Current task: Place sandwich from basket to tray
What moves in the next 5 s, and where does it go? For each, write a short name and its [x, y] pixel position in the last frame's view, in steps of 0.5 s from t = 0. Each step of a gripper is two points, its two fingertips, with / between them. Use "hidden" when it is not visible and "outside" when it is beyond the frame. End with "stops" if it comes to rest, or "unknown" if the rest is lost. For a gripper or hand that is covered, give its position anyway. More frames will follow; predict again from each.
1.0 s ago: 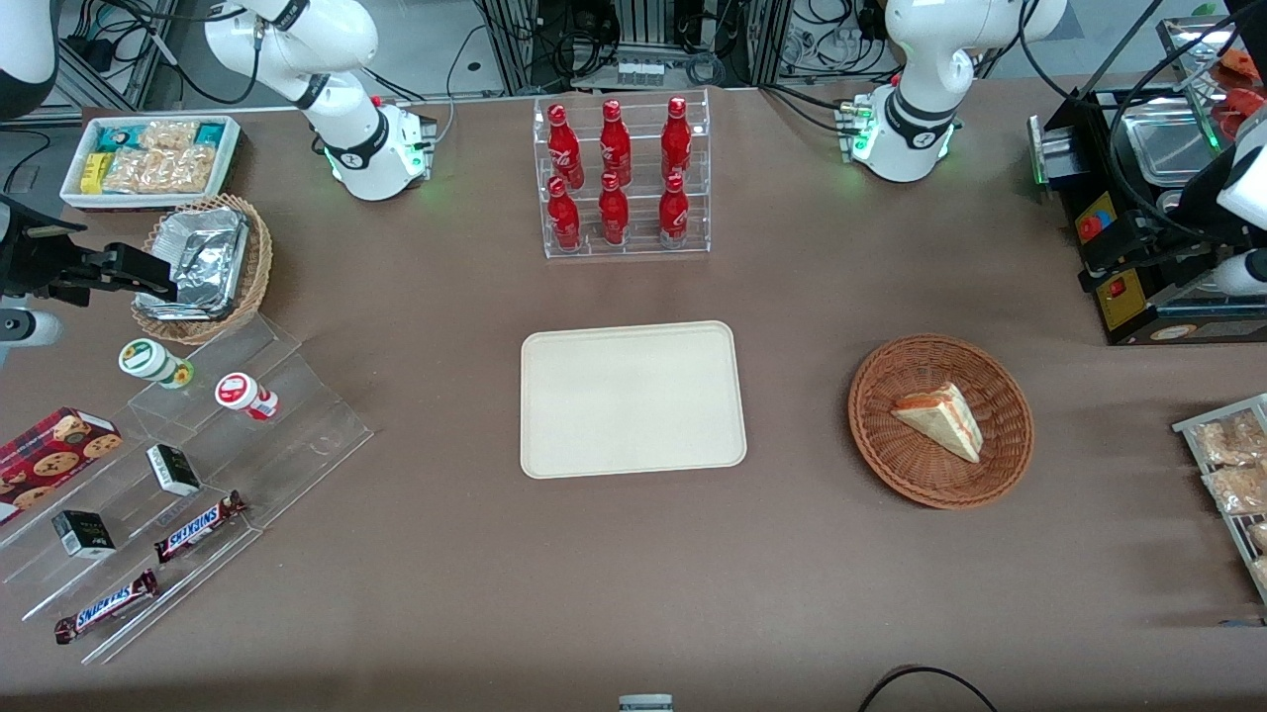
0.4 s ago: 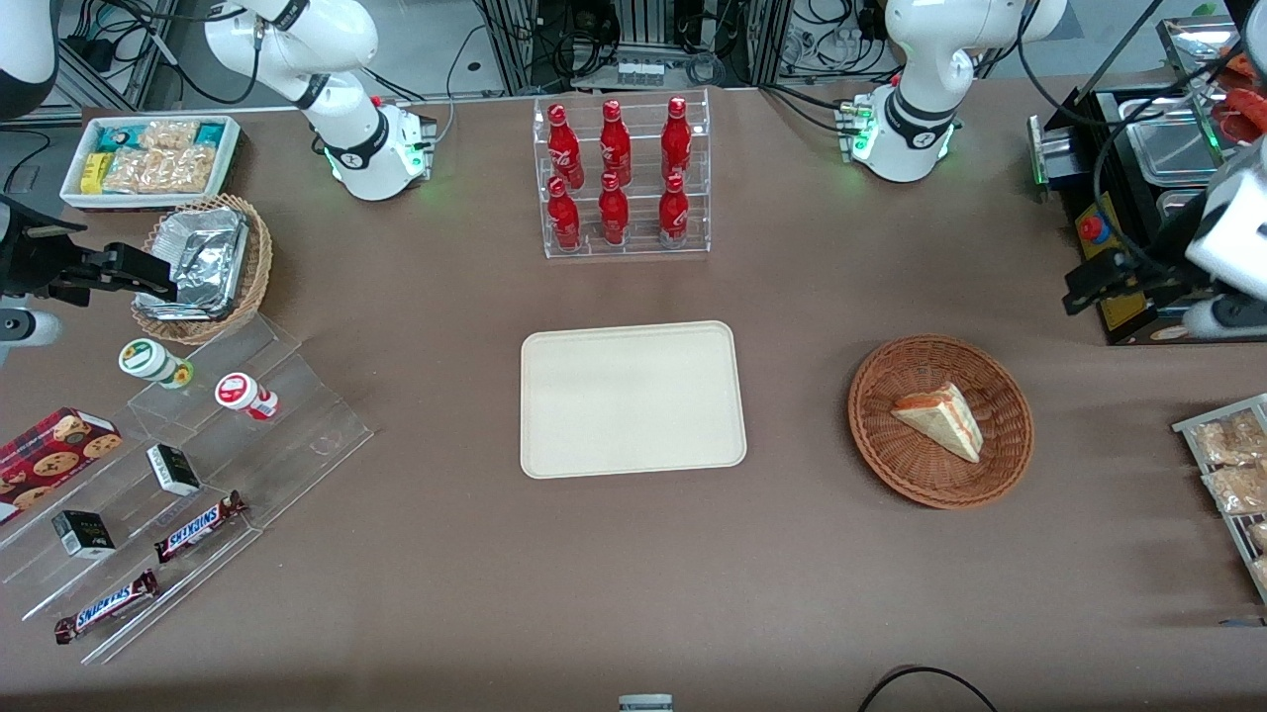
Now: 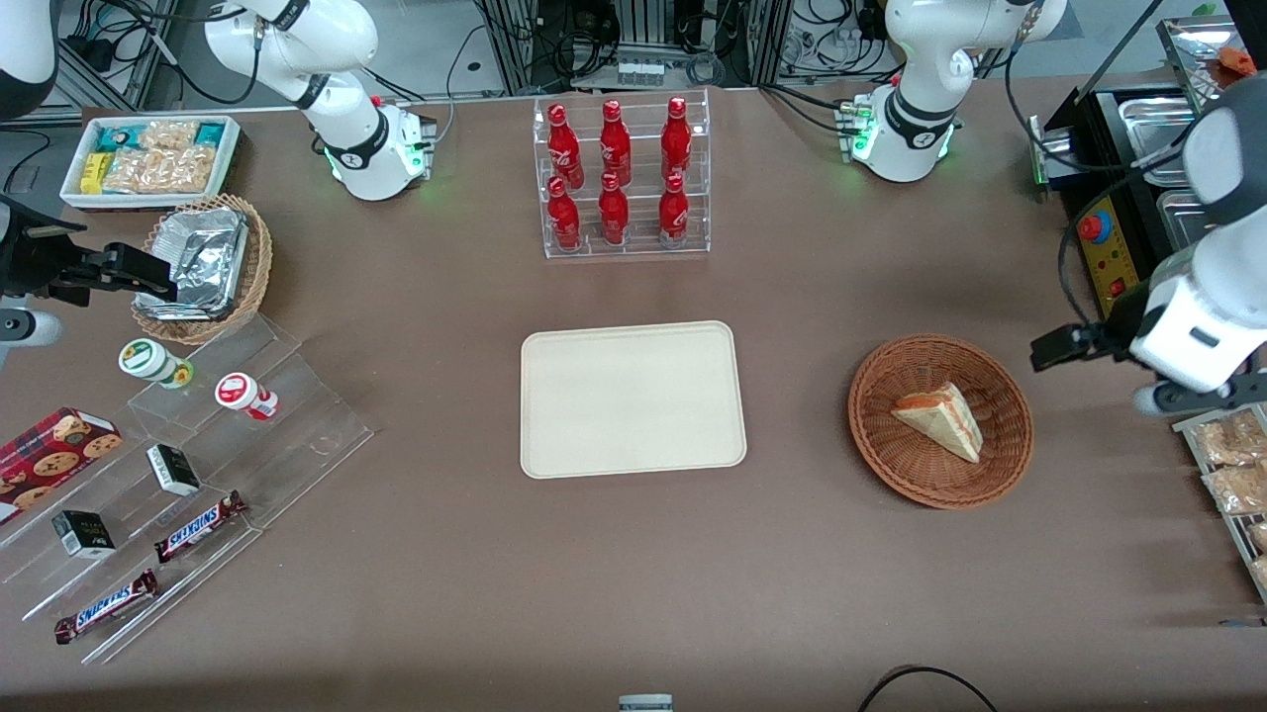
triangular sandwich: [944, 419] [944, 419] [944, 419] [944, 419] [944, 419] [944, 419] [950, 419] [964, 408] [860, 400] [774, 395] [710, 391]
gripper: [1038, 364]/[1111, 353] [1004, 410]/[1062, 387] [962, 435]/[997, 396] [943, 415]/[972, 375] [938, 420]/[965, 378] [931, 425]/[956, 387] [939, 417]/[948, 404] [966, 391]/[972, 384] [862, 369]/[871, 364] [723, 351]/[733, 349] [636, 361]/[645, 360]

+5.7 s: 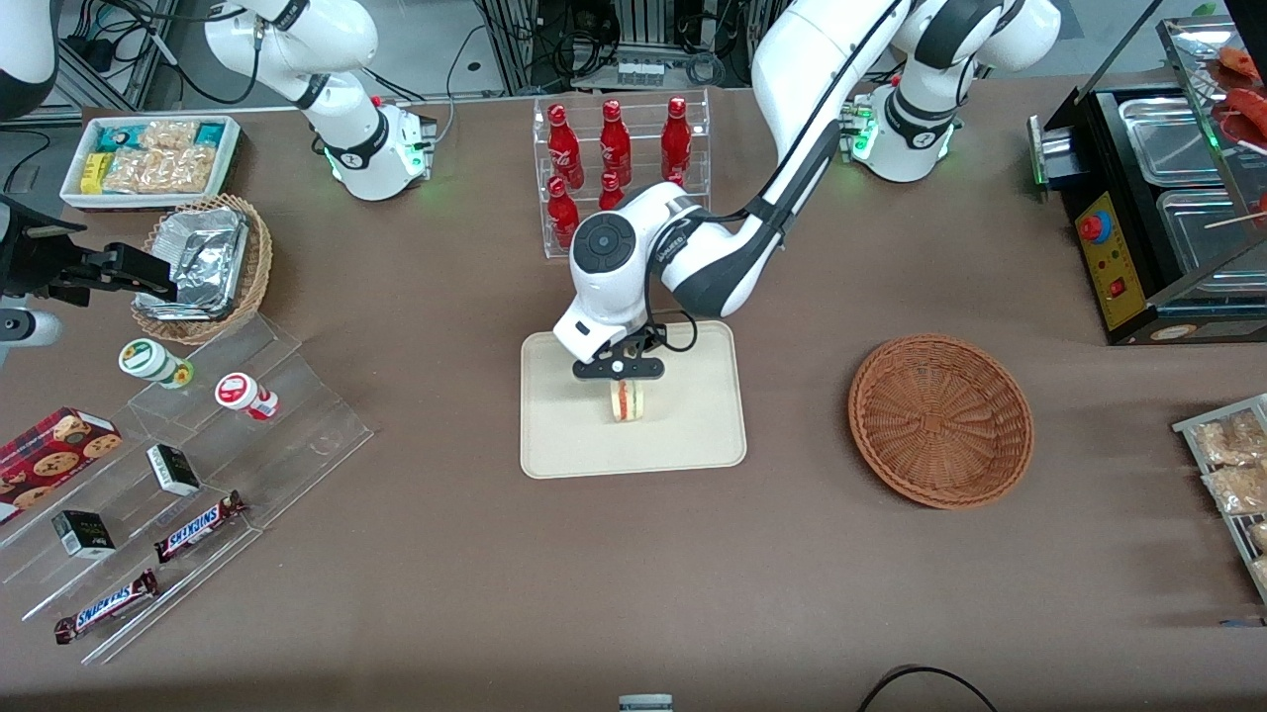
gripper: [622, 356]/[631, 356] [620, 365]/[629, 364] [623, 369]/[631, 369] [600, 372]/[642, 371] [615, 373]/[675, 360] [731, 370]/[796, 344] [892, 330]/[963, 308] [995, 292]/[1069, 282] [1044, 283]/[1121, 273] [1056, 315]/[1140, 311] [1055, 324]/[1140, 320]

